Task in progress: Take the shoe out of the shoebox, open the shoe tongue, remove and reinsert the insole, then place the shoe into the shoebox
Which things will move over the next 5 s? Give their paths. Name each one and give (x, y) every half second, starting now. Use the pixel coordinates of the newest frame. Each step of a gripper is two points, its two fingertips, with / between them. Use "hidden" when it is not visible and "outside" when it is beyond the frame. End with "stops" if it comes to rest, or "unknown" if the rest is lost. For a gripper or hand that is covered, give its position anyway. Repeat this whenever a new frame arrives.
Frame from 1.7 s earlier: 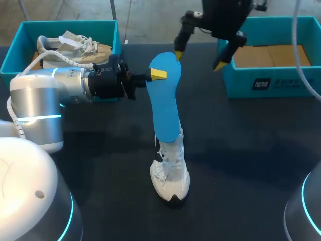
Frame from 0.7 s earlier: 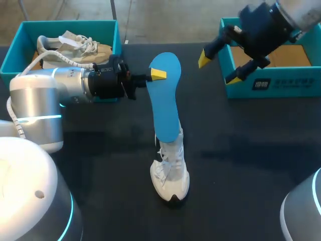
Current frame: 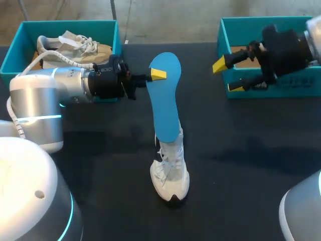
blue and black insole: (165, 94) (165, 94) (165, 94) (164, 90) (162, 79) (162, 70) (162, 67) (161, 63) (163, 62) (166, 64) (167, 69)
robot's left gripper: (166, 77)/(166, 76) (166, 77)/(166, 76) (166, 77)/(166, 76) (166, 74)/(166, 73) (163, 68)/(163, 68) (163, 64)/(163, 64) (163, 67)/(163, 68) (160, 65)/(160, 67) (166, 61)/(166, 64) (168, 65)/(168, 67) (168, 70)/(168, 72)
robot's right gripper: (214, 72)/(227, 88) (220, 76)/(226, 93) stops

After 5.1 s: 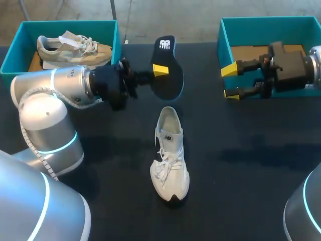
blue and black insole: (167, 70) (173, 73) (179, 75) (186, 78) (186, 78) (187, 78) (188, 73) (190, 65) (191, 58) (192, 51) (192, 48)
robot's left gripper: (168, 72)/(169, 74) (172, 79)/(173, 80) (182, 79)/(182, 80) (188, 81)/(188, 82) (188, 79)/(188, 81) (189, 79)/(189, 80) (186, 72)/(186, 85) (167, 71)/(168, 91) (148, 70)/(149, 98) (140, 69)/(143, 100) (141, 70)/(145, 101)
robot's right gripper: (221, 76)/(224, 94) (209, 75)/(214, 93) (199, 83)/(202, 94) (193, 85)/(195, 91) (190, 86)/(191, 90) (190, 87)/(190, 88) (191, 84)/(191, 85) (194, 76)/(194, 76) (197, 72)/(197, 72) stops

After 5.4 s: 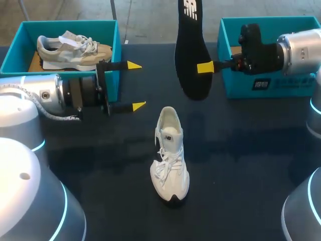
blue and black insole: (192, 48) (185, 49) (173, 54) (170, 63) (167, 71) (165, 73) (166, 75) (170, 78) (174, 81) (170, 86) (169, 89)
robot's left gripper: (141, 70)/(145, 101) (135, 77)/(136, 107) (130, 89)/(129, 118) (135, 105)/(131, 132) (135, 108)/(130, 132) (136, 111)/(130, 133) (136, 116)/(131, 137) (140, 115)/(135, 136) (144, 115)/(142, 136) (148, 114)/(147, 135) (149, 114)/(147, 135)
robot's right gripper: (197, 71)/(197, 71) (190, 72)/(190, 72) (176, 80)/(176, 80) (174, 90)/(174, 89) (170, 93)/(170, 93) (166, 97)/(166, 97) (167, 98)/(167, 98) (174, 101)/(174, 101) (175, 104)/(175, 103) (172, 107)/(172, 106) (172, 110)/(172, 109)

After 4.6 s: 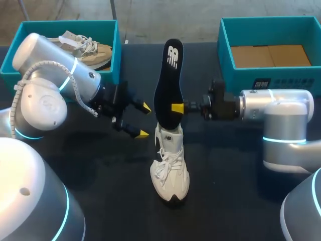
blue and black insole: (170, 86) (169, 89) (169, 96) (169, 102) (170, 106) (169, 106) (169, 106) (167, 104) (168, 107) (168, 112) (169, 113)
robot's right gripper: (172, 108)/(172, 108) (171, 111)/(171, 110) (171, 117)/(171, 116) (172, 124)/(172, 123) (172, 130)/(172, 129) (171, 130)/(172, 126) (169, 126)/(170, 121) (166, 119)/(166, 114) (167, 118)/(167, 118) (167, 128)/(167, 128) (167, 129)/(167, 126)

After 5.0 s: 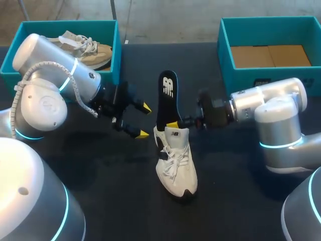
blue and black insole: (169, 113) (170, 113) (169, 116) (169, 119) (169, 123) (168, 123) (170, 131) (170, 134) (171, 137) (172, 141) (173, 143)
robot's right gripper: (167, 129)/(167, 126) (164, 124)/(165, 120) (163, 124)/(163, 124) (164, 132)/(164, 132) (163, 131)/(163, 129) (162, 123)/(162, 122) (163, 131)/(163, 131) (164, 132)/(164, 130) (162, 124)/(162, 123) (164, 133)/(164, 133) (164, 133)/(165, 131)

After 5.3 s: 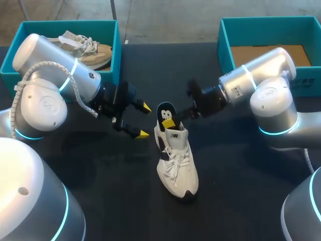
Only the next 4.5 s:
blue and black insole: (173, 142) (173, 141) (174, 145) (175, 150) (176, 147) (174, 145) (173, 144) (173, 145) (173, 149) (174, 151)
robot's right gripper: (163, 127)/(164, 124) (164, 124)/(164, 123) (166, 130)/(166, 130) (169, 138)/(169, 137) (166, 132)/(168, 130) (164, 125)/(166, 122) (165, 125)/(166, 124) (164, 125)/(165, 124) (166, 130)/(166, 130) (167, 134)/(167, 134)

